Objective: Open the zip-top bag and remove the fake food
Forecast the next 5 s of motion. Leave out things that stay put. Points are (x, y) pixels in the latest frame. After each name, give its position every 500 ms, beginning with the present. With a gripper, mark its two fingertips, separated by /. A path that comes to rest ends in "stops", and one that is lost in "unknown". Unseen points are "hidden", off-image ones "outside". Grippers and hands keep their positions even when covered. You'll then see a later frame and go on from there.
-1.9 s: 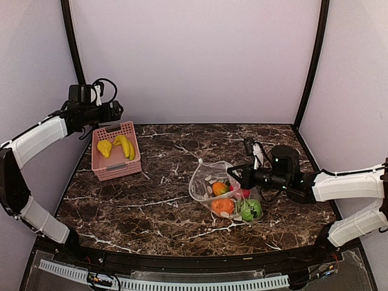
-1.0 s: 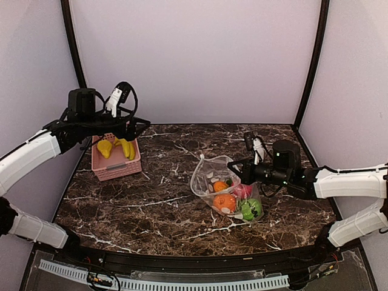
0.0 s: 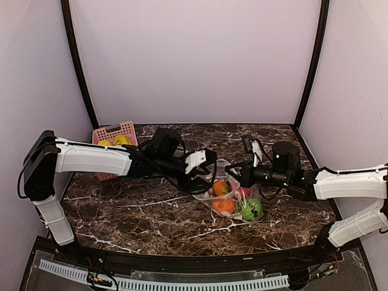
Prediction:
clear zip-top bag: (226, 191) (230, 193) (232, 197) (234, 201) (233, 200) stops
fake orange: (224, 206) (226, 209) (228, 211) (228, 212) (222, 208) (216, 203) (219, 192) (217, 201) (217, 202) (216, 202) (219, 192)
orange-green fake mango: (221, 189) (222, 192) (224, 193) (225, 195) (225, 194) (226, 194) hidden (228, 196) stops
robot's left gripper: (209, 174)/(211, 187) (222, 190)/(221, 211) (225, 195)/(223, 215) (226, 204)/(222, 223) (223, 202)/(221, 219) (211, 196)/(211, 213) (213, 187)/(216, 203) (211, 194)/(214, 213) (216, 193)/(219, 212) (220, 194)/(221, 211) (217, 184)/(221, 200)
robot's right gripper: (225, 169)/(226, 169) (225, 171)/(225, 171) (228, 180)/(228, 180) (231, 190)/(231, 190) (231, 190)/(232, 190) (234, 189)/(234, 189) (234, 188)/(234, 188) (232, 190)/(232, 190) stops

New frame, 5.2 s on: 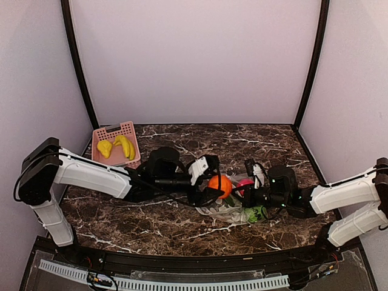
fake orange: (220, 186) (169, 139) (119, 145) (116, 158) (114, 161) (113, 162) hidden (110, 164) stops
fake red apple: (245, 187) (245, 187) (245, 187) (245, 187) (245, 188) (246, 188) (247, 190) (246, 192) (242, 191) (238, 192) (232, 196)
orange-green fake mango: (227, 195) (227, 195) (227, 195) (227, 195) (227, 194) (226, 193) (226, 192) (225, 192) (224, 193) (221, 193) (217, 194)
robot's left gripper: (217, 176)/(223, 192) (158, 130)/(171, 133) (107, 143)/(121, 140) (113, 155)/(126, 153) (118, 155)/(134, 151) (127, 136)/(144, 136) (186, 167)/(194, 180) (214, 179)/(217, 192) (215, 181)/(219, 195) (215, 183)/(220, 202) (216, 183)/(222, 204)
robot's right gripper: (232, 191)/(232, 191) (232, 191)/(232, 191) (232, 191)/(232, 191) (232, 191)/(232, 191) (231, 190)/(232, 190) (228, 183)/(229, 183) (226, 176)/(226, 176) (222, 176)/(222, 176) (242, 166)/(252, 165) (248, 184)/(257, 184) (242, 190)/(244, 190)

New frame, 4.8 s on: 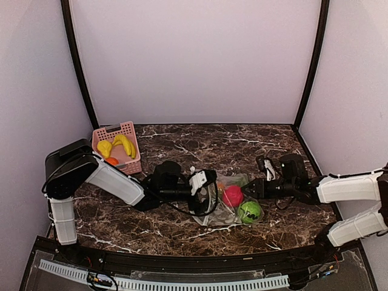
fake red apple: (233, 196) (231, 198) (229, 199) (230, 199) (231, 197) (231, 196) (224, 195) (216, 191) (183, 177) (127, 146) (114, 145)
robot's left gripper: (215, 184)/(220, 204) (220, 185)/(225, 206) (224, 191)/(228, 208) (217, 191)/(219, 204) (225, 185)/(229, 204) (230, 190)/(233, 208) (222, 194)/(224, 209) (216, 183)/(219, 200) (181, 171)/(188, 185) (119, 142)/(133, 143) (103, 145)/(116, 143)
robot's right gripper: (242, 189)/(247, 190) (242, 192)/(242, 192) (239, 195)/(239, 195) (241, 194)/(241, 194) (240, 194)/(241, 194) (240, 194)/(240, 194) (245, 192)/(245, 192) (247, 191)/(247, 191) stops

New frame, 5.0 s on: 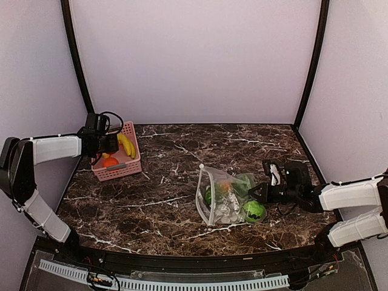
fake red apple: (113, 145) (116, 153) (118, 152) hidden (119, 153) (119, 153) (119, 153) (119, 153) (119, 153) hidden (119, 154)
orange-green fake mango: (218, 192) (218, 192) (218, 192) (218, 192) (218, 192) (218, 192) (218, 192) (210, 192) (197, 186) (152, 159) (120, 143)
robot's left gripper: (104, 144)/(117, 142) (105, 143)/(124, 141) (122, 137)/(139, 138) (170, 171)/(177, 181) (198, 191)/(201, 200) (214, 182)/(218, 198) (215, 187)/(218, 199) (205, 190)/(210, 202) (198, 181)/(204, 193) (145, 154)/(155, 159) (110, 144)/(121, 144)

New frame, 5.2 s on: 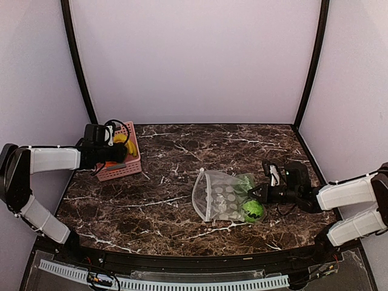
clear zip-top bag: (227, 197) (226, 198) (226, 199) (226, 199) (226, 199) (224, 200) (221, 202) (220, 203) stops
orange-green fake mango: (121, 149) hidden hidden (130, 156) stops
dark green fake pepper: (243, 186) (243, 186) (242, 187) (243, 188) (243, 188) (240, 188) (234, 192) (231, 195) (226, 196) (215, 196) (213, 197)
light green fake melon: (253, 210) (252, 211) (252, 211) (252, 211) (252, 211) (250, 212) (247, 215) (245, 216) stops
robot's left gripper: (116, 151)/(126, 150) (119, 150)/(135, 150) (148, 154)/(160, 160) (180, 185)/(187, 197) (195, 187)/(201, 198) (199, 188)/(206, 201) (206, 187)/(213, 201) (209, 187)/(216, 203) (210, 187)/(218, 204) (213, 191)/(220, 210) (212, 193)/(219, 211)
robot's right gripper: (249, 192)/(249, 192) (248, 192)/(249, 192) (248, 188)/(255, 189) (257, 179)/(265, 181) (249, 174)/(255, 177) (248, 177)/(248, 177) (241, 184)/(241, 184) (241, 184)/(248, 186) (236, 186)/(239, 187) (230, 197)/(230, 197) (228, 198)/(228, 198)

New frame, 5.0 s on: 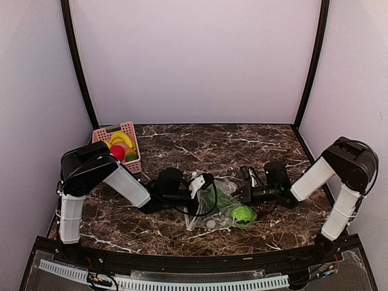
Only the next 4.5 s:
clear zip-top bag: (218, 205) (216, 207) (220, 203) (222, 199) (223, 198) (223, 199) (223, 199) (221, 203) stops
dark green fake pepper: (213, 197) (212, 198) (202, 197) (190, 194) (139, 155) (116, 154) (115, 156) (118, 158) stops
light green fake melon: (242, 216) (242, 218) (246, 217) (249, 216) (250, 216) (250, 216) (250, 215) (249, 215) stops
robot's left gripper: (212, 193)/(219, 211) (210, 195)/(217, 210) (199, 192)/(206, 207) (183, 186)/(192, 202) (129, 149)/(144, 155) (91, 147)/(109, 143) (91, 141)/(110, 136) (119, 147)/(137, 150) (155, 177)/(167, 192) (181, 192)/(188, 211)
robot's right gripper: (228, 198)/(228, 198) (228, 199)/(228, 199) (238, 192)/(239, 192) (244, 191)/(244, 191) (246, 190)/(246, 190) (246, 190)/(246, 190) (245, 190)/(245, 190) (244, 180)/(249, 182) (255, 198)/(261, 200) (257, 211)/(262, 213)

